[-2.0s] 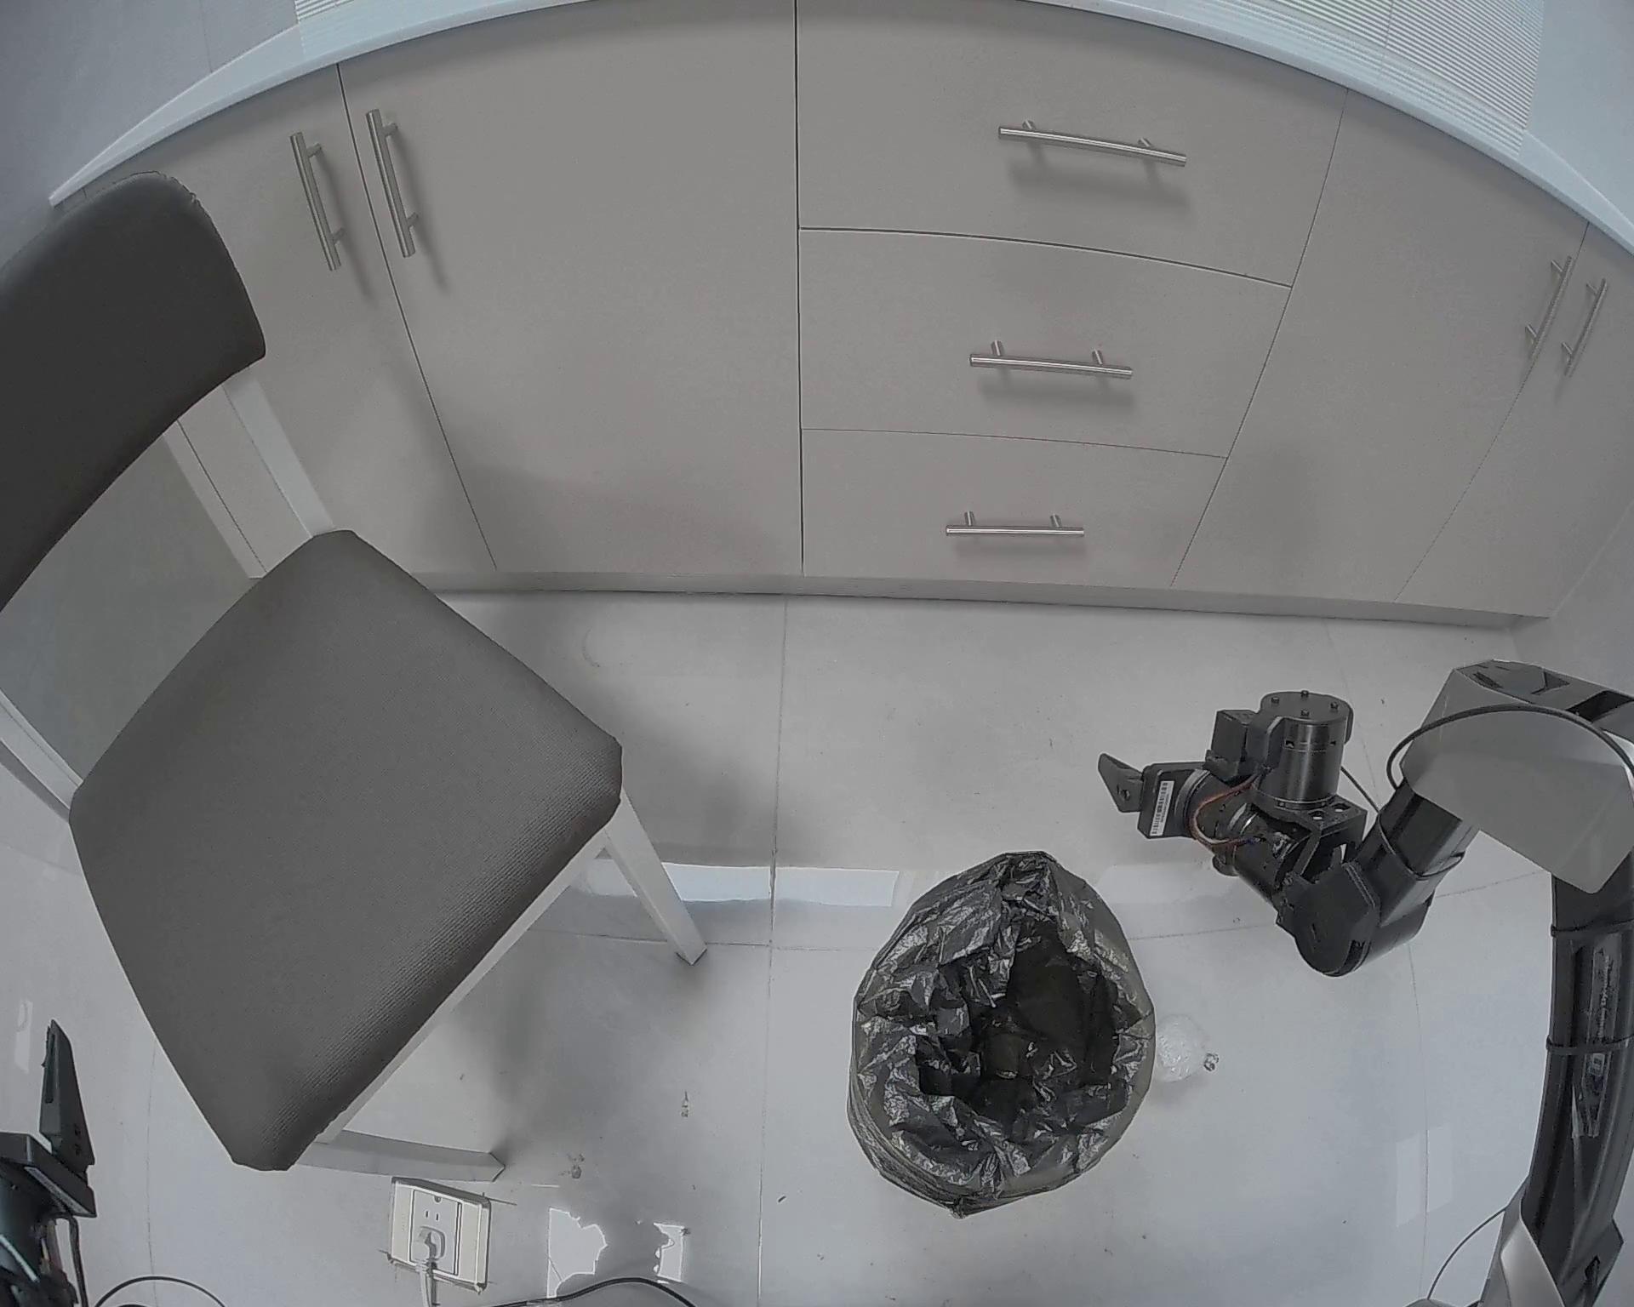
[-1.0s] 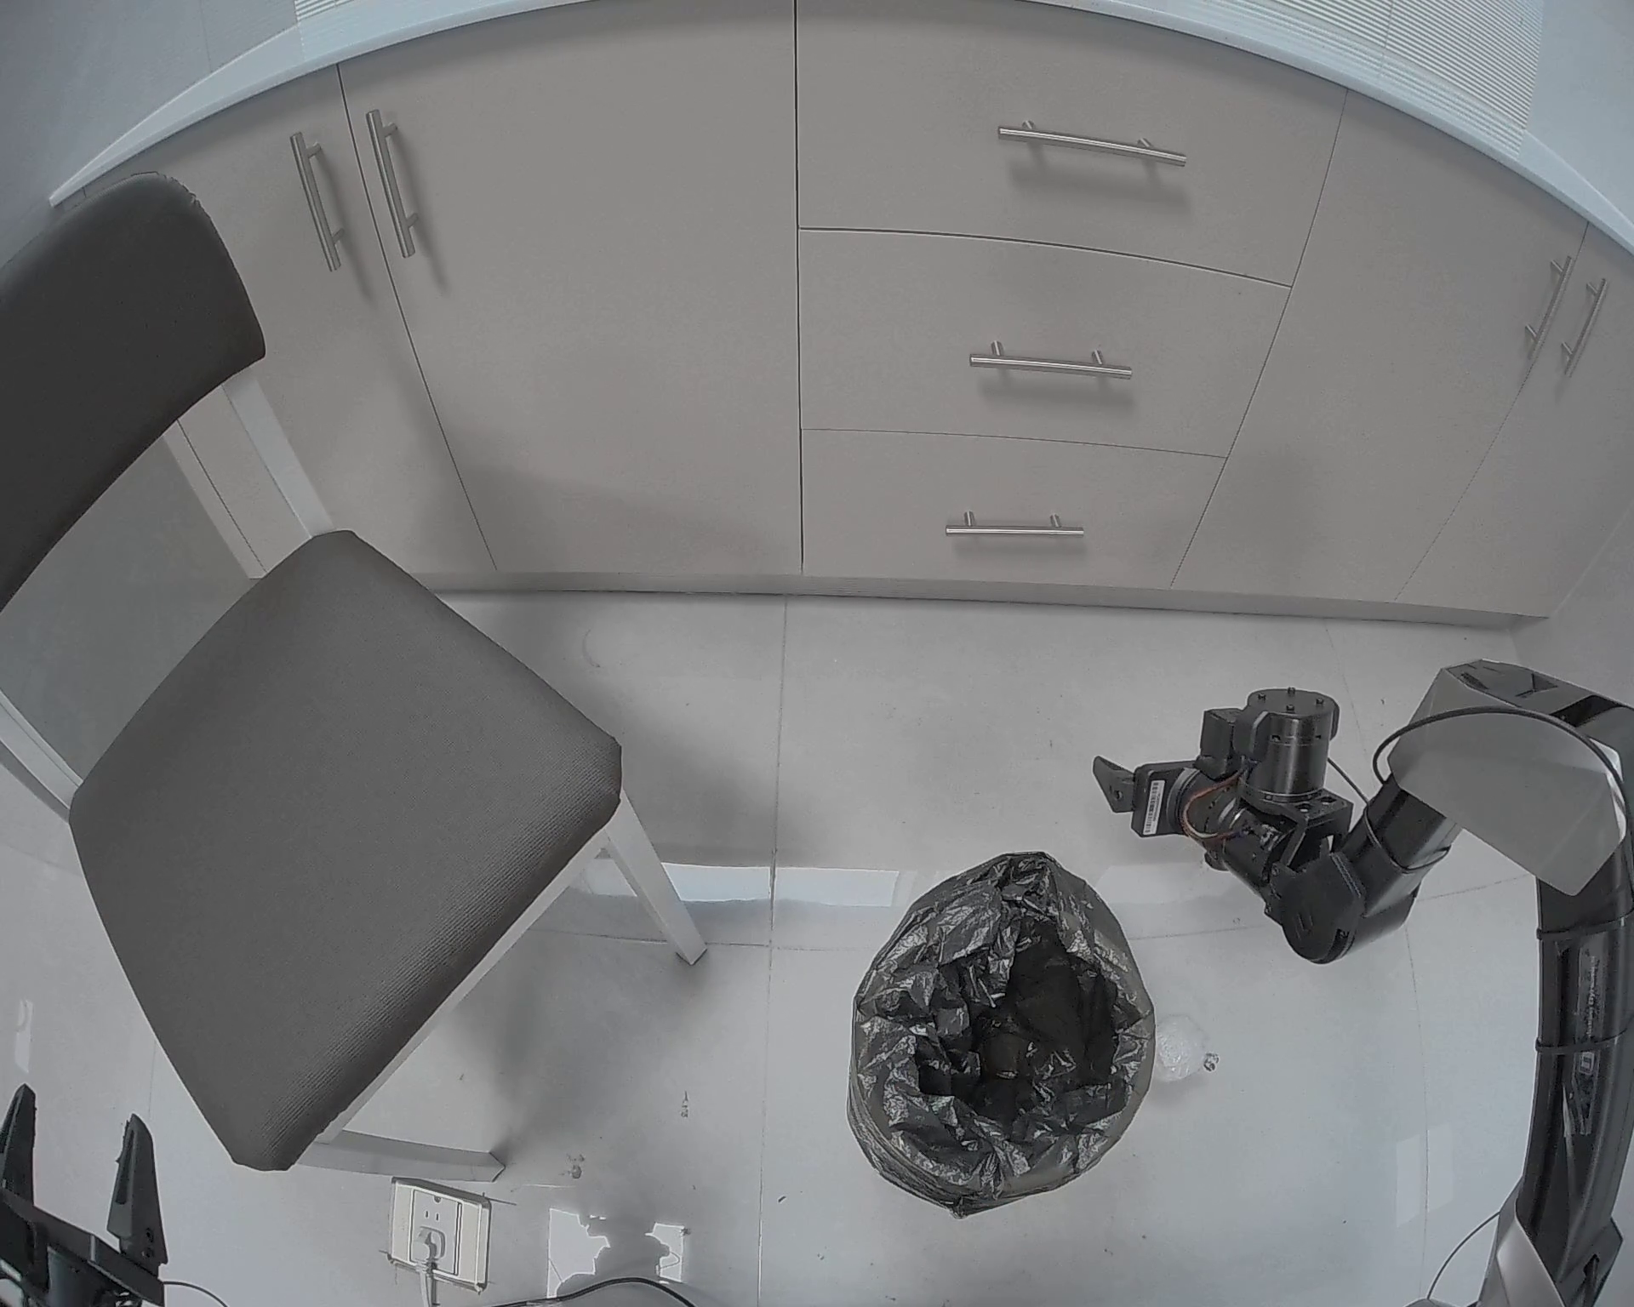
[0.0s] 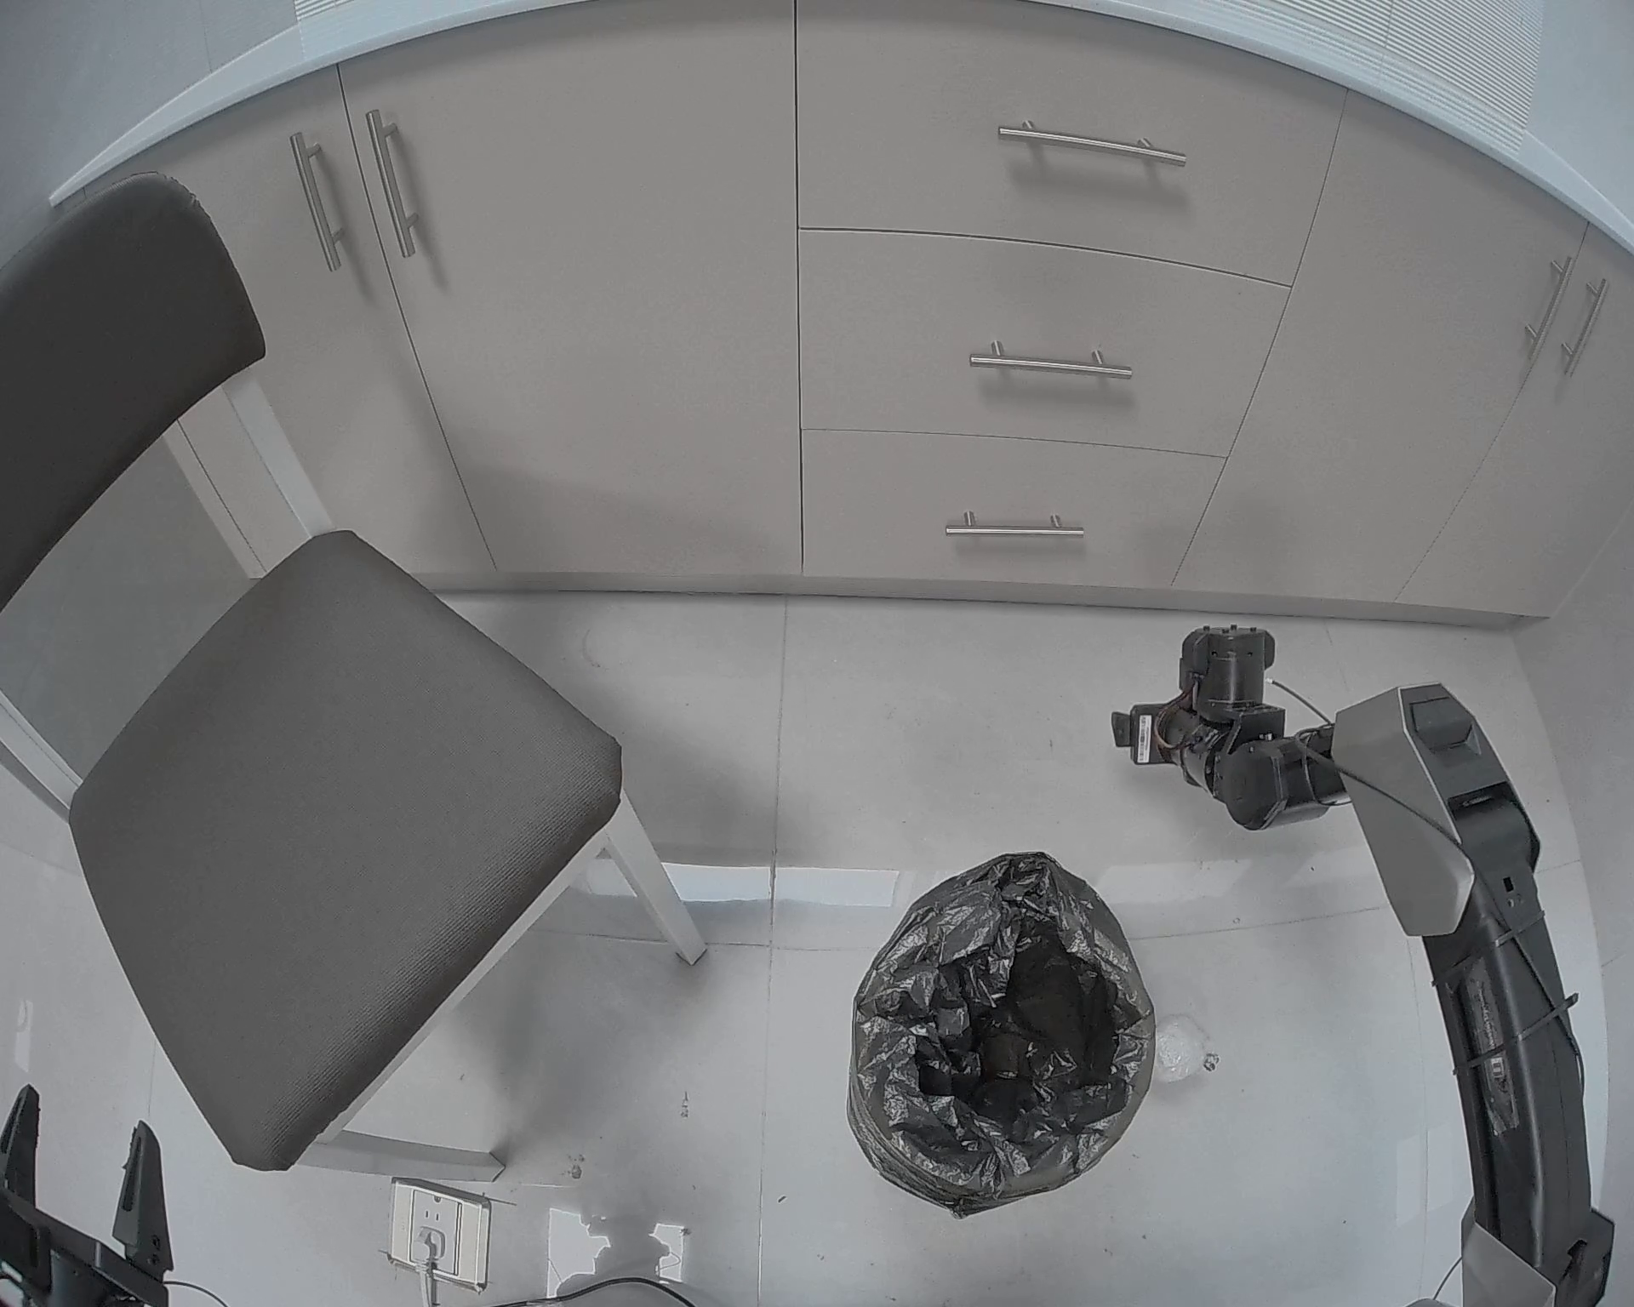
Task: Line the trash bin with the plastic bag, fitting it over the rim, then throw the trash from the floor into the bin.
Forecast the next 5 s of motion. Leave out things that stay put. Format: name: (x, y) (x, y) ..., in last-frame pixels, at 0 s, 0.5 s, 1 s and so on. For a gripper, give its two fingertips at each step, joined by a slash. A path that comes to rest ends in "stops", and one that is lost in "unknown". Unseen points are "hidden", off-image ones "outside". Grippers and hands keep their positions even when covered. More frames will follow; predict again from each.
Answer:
crumpled white plastic ball: (1180, 1049) (1180, 1049) (1180, 1049) (1180, 1049) (1180, 1049) (1181, 1055) (1182, 1061) (1211, 1014) (1238, 893) (1158, 835) (1099, 879)
robot's left gripper: (34, 1095)/(142, 1128) (31, 1096)/(134, 1122) (31, 1096)/(133, 1121) (29, 1096)/(130, 1119) (30, 1097)/(130, 1119) (30, 1097)/(130, 1119) (31, 1098)/(129, 1118) (21, 1098)/(119, 1113) (44, 1096)/(152, 1133) (70, 1102)/(184, 1156) (71, 1102)/(184, 1155)
robot's right gripper: (1123, 716)/(1213, 713) (1113, 871)/(1198, 855) (1121, 991)/(1202, 960) (1133, 1044)/(1212, 1007) (1139, 1074)/(1217, 1031) (1157, 1064)/(1199, 1041) (1169, 1058)/(1186, 1050) (1199, 1022)/(1218, 1018) (1234, 876)/(1255, 874) (1149, 796)/(1174, 790) (1070, 868)/(1097, 855)

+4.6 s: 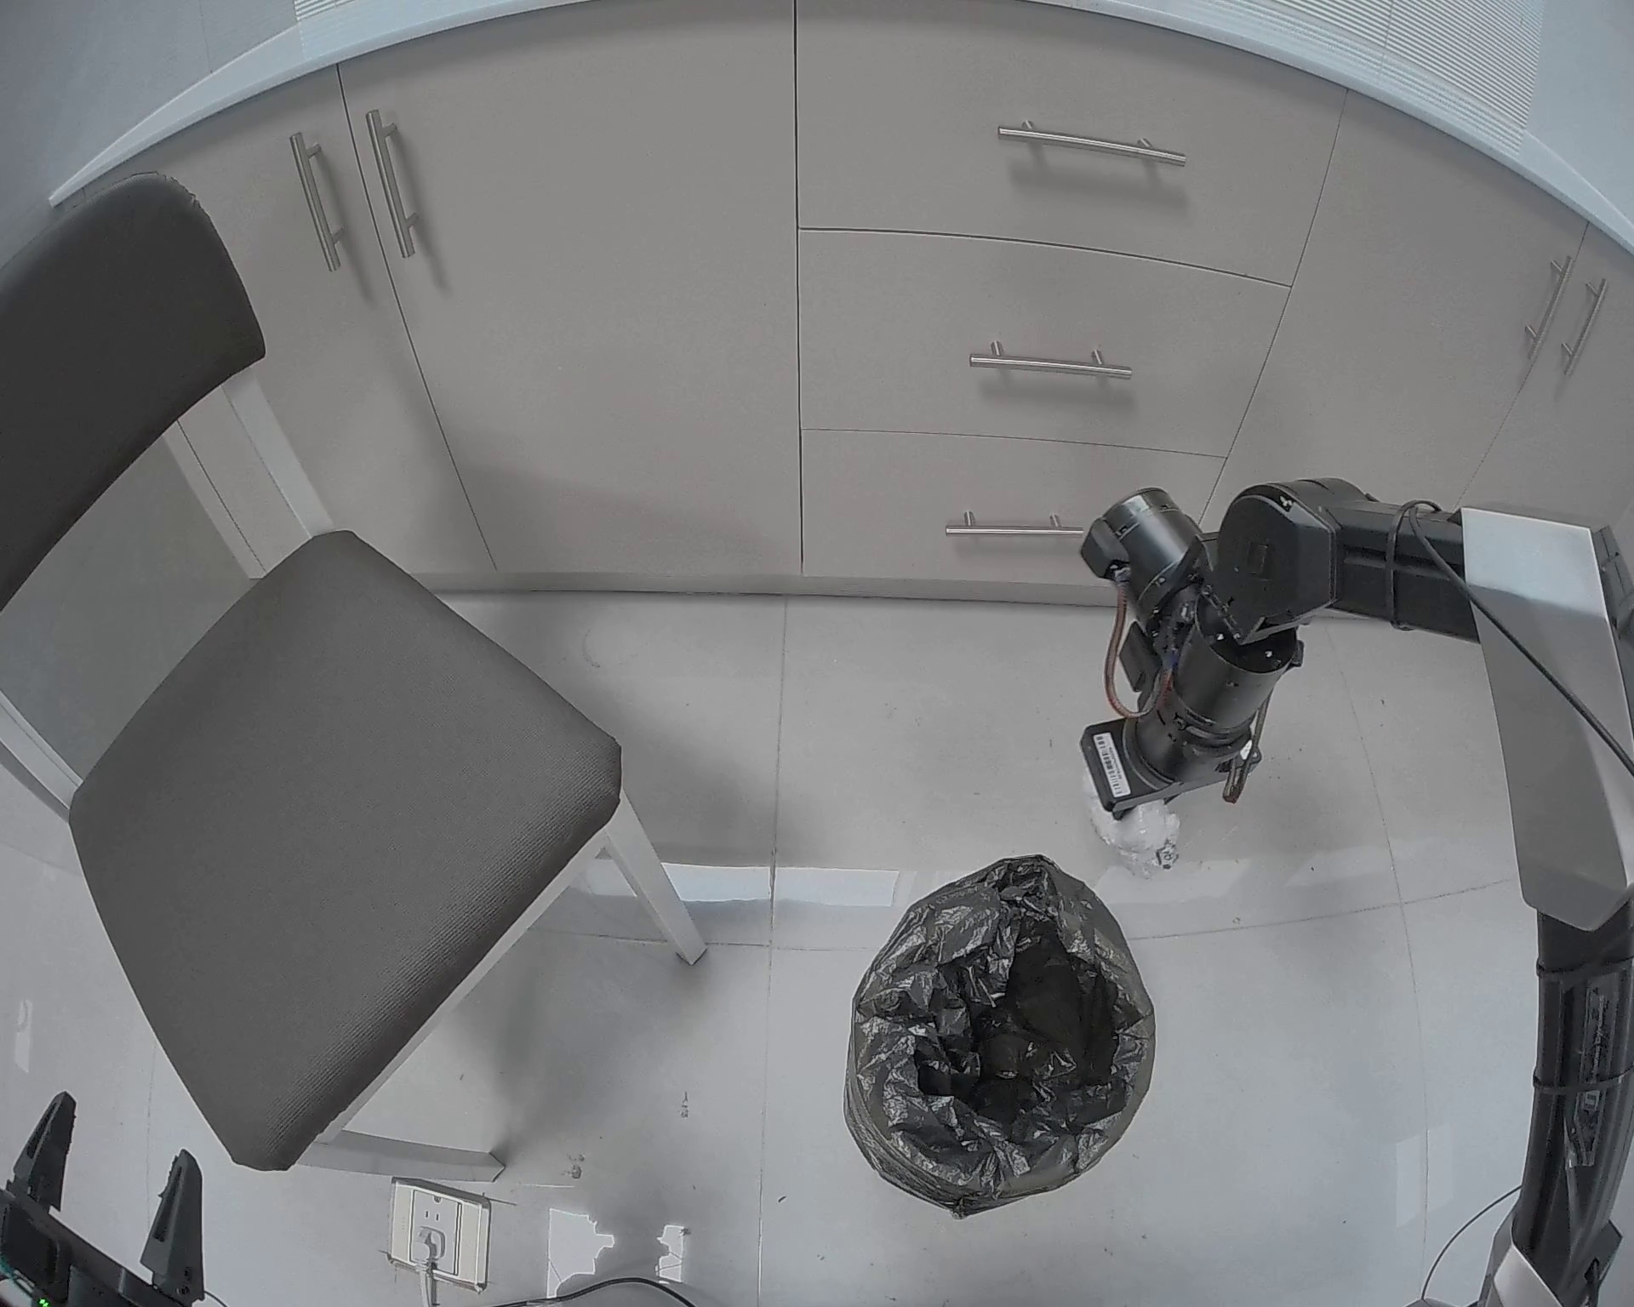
crumpled white plastic ball: (1136, 827) (1090, 892) (1043, 957) (1007, 1009) (1008, 1019) (990, 1046) (973, 1072) stops
robot's right gripper: (1126, 808)/(1153, 800) (1058, 884)/(1085, 871) (989, 967)/(1015, 953) (987, 997)/(1012, 983) (991, 1001)/(1015, 987) (946, 1026)/(1058, 961) (960, 1017)/(1058, 959) (1007, 989)/(1012, 986) (1034, 925)/(1040, 923) (1049, 924)/(1054, 922) (973, 1000)/(977, 998)

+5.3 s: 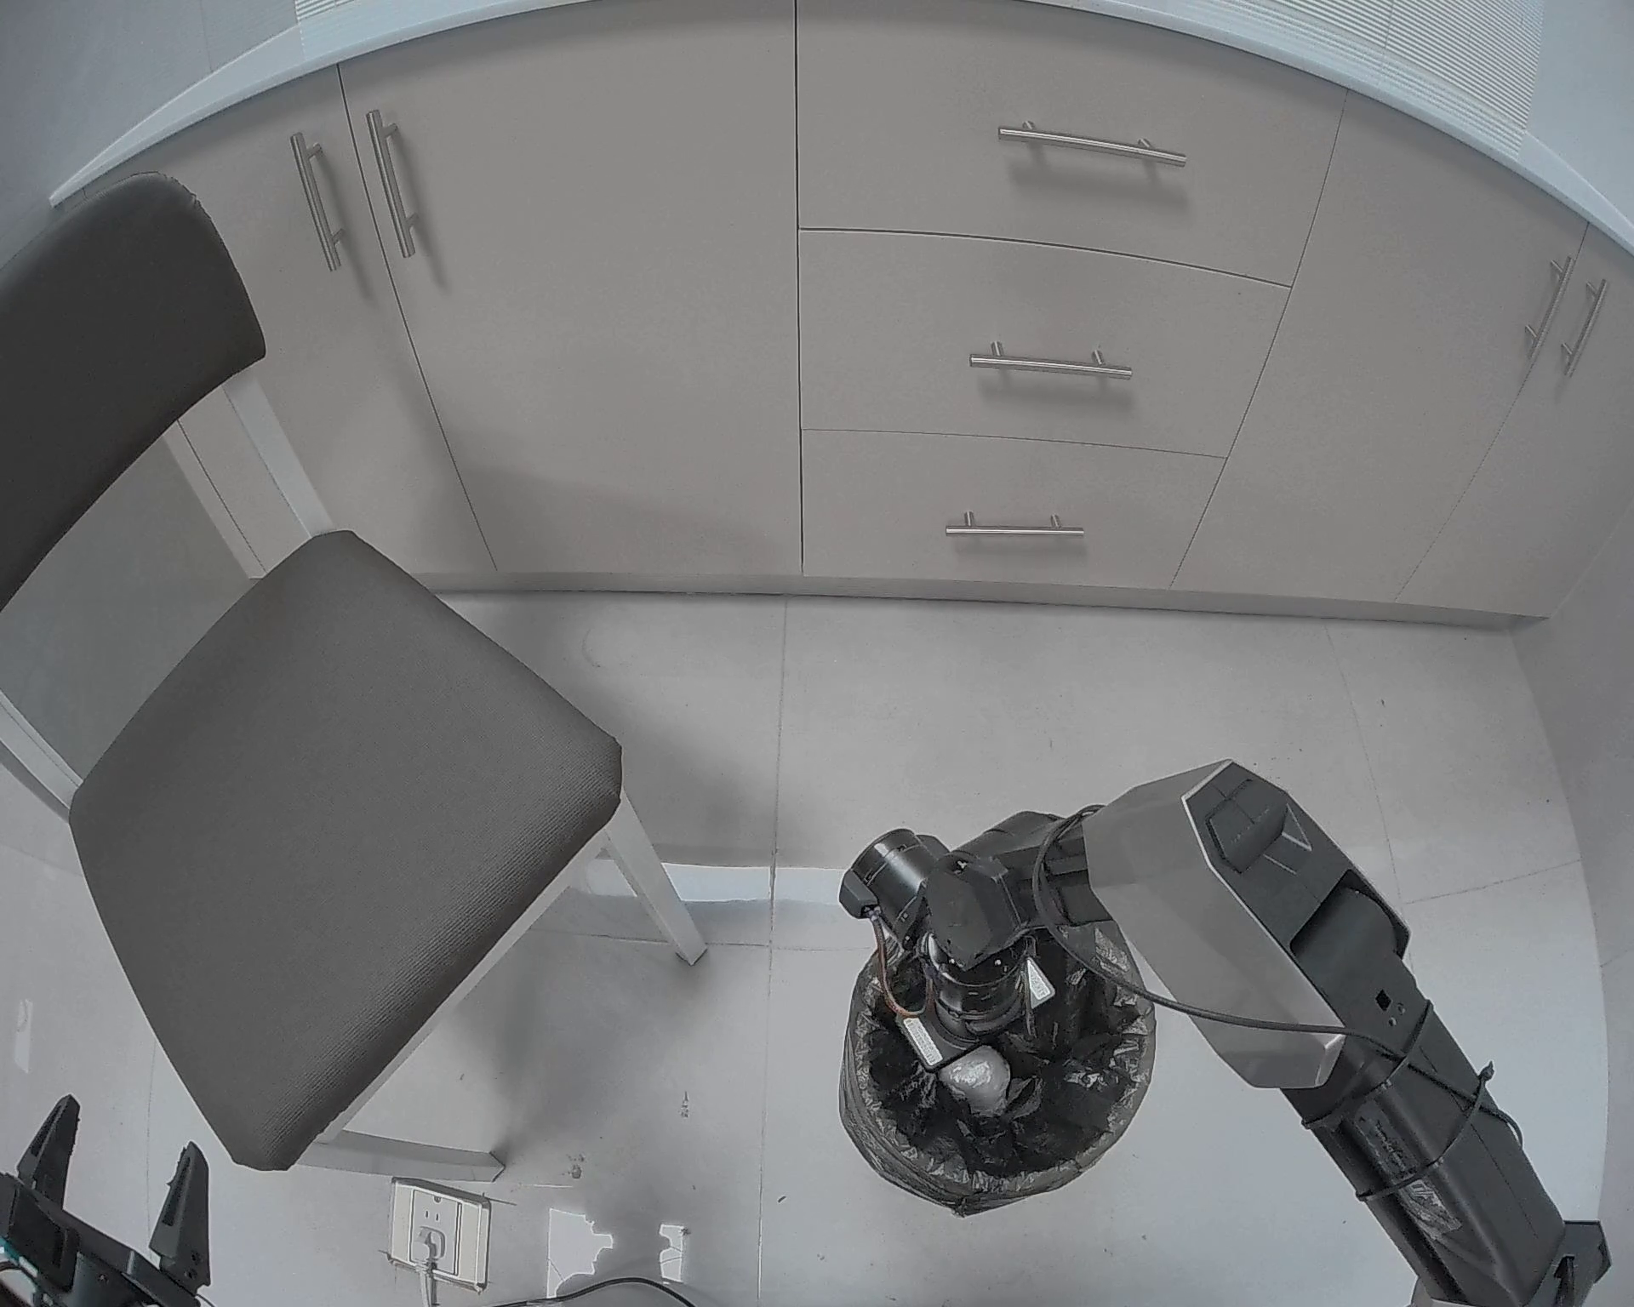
robot's right gripper: (976, 1035)/(980, 1032) (987, 1088)/(990, 1085) (998, 1111)/(1002, 1109) (1007, 1087)/(1011, 1084) (1019, 1073)/(1022, 1070) (1051, 1018)/(1055, 1015) (1207, 901)/(1212, 897) (1469, 751)/(1474, 748) outside outside outside

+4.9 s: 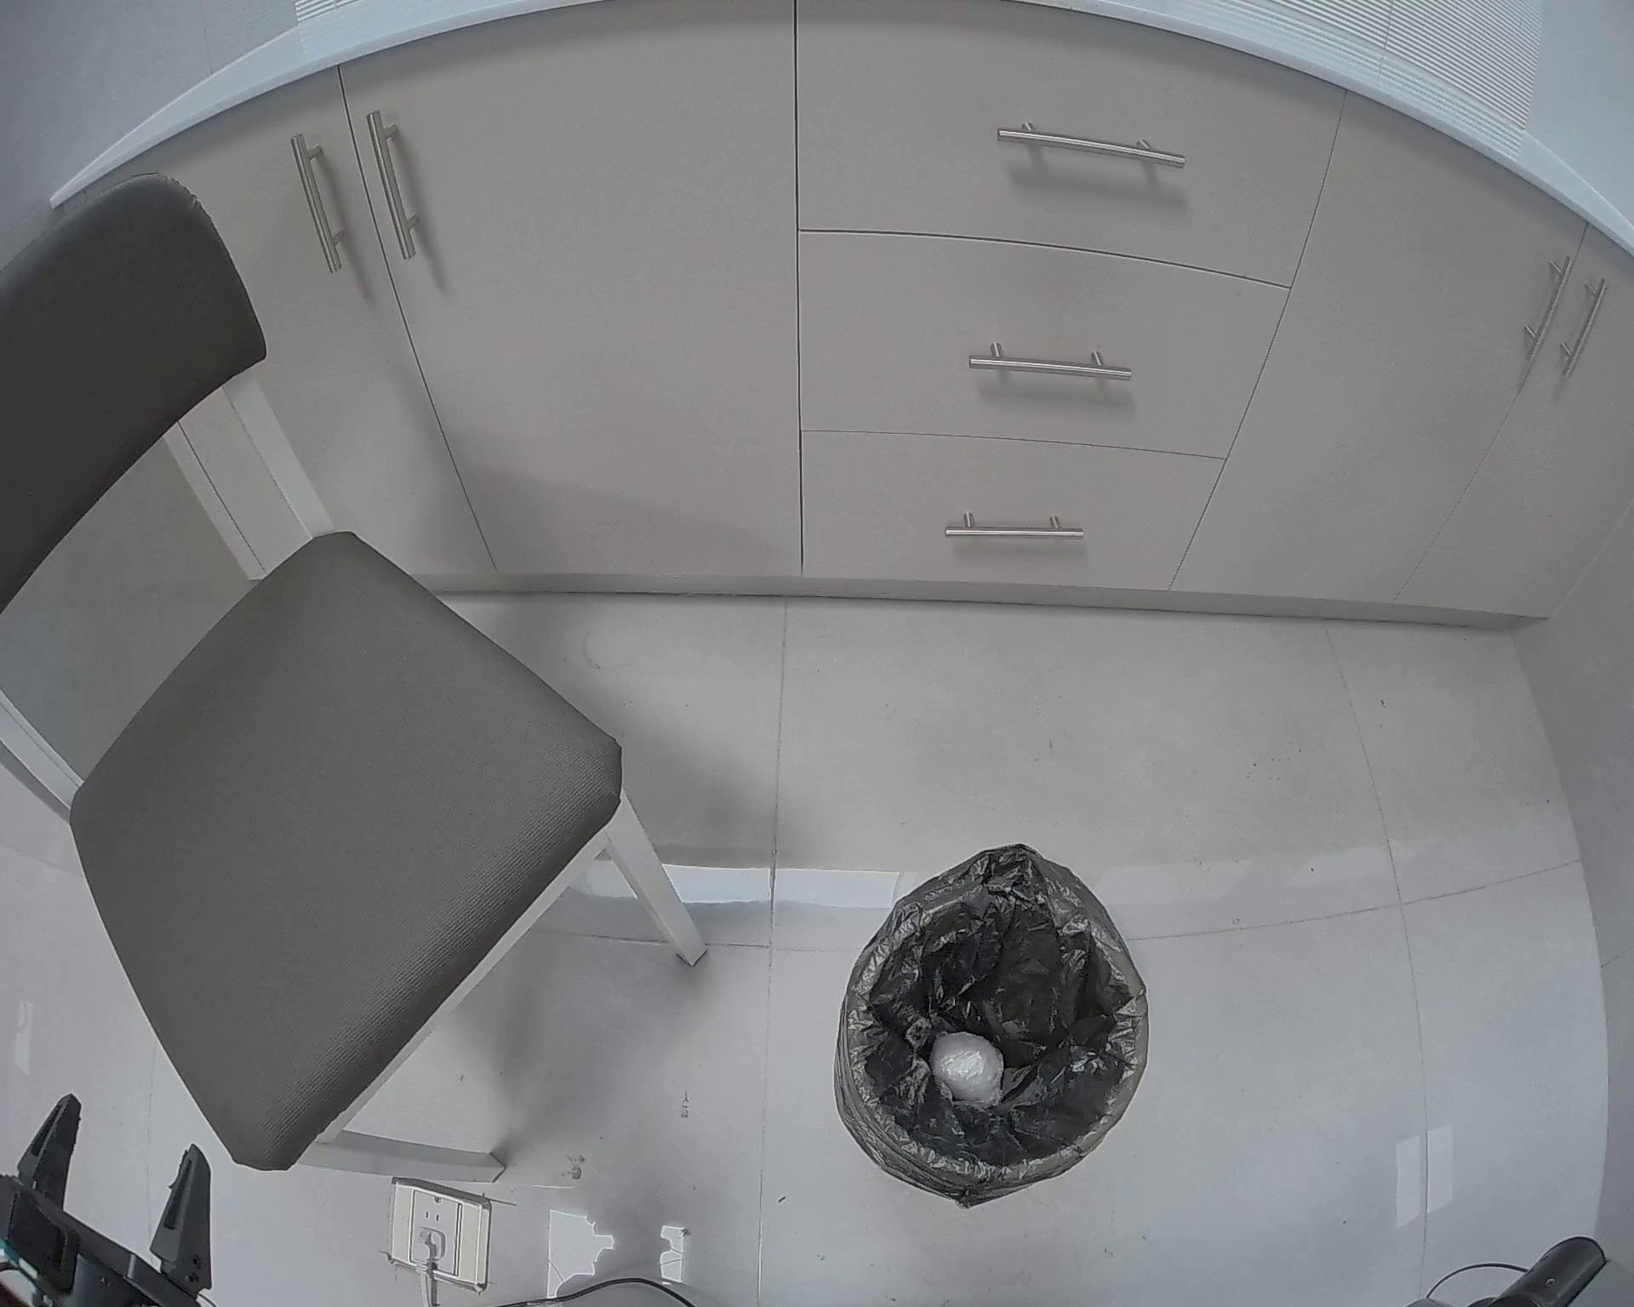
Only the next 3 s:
robot's right gripper: outside outside outside outside outside outside (1575, 1078)/(1579, 1076)

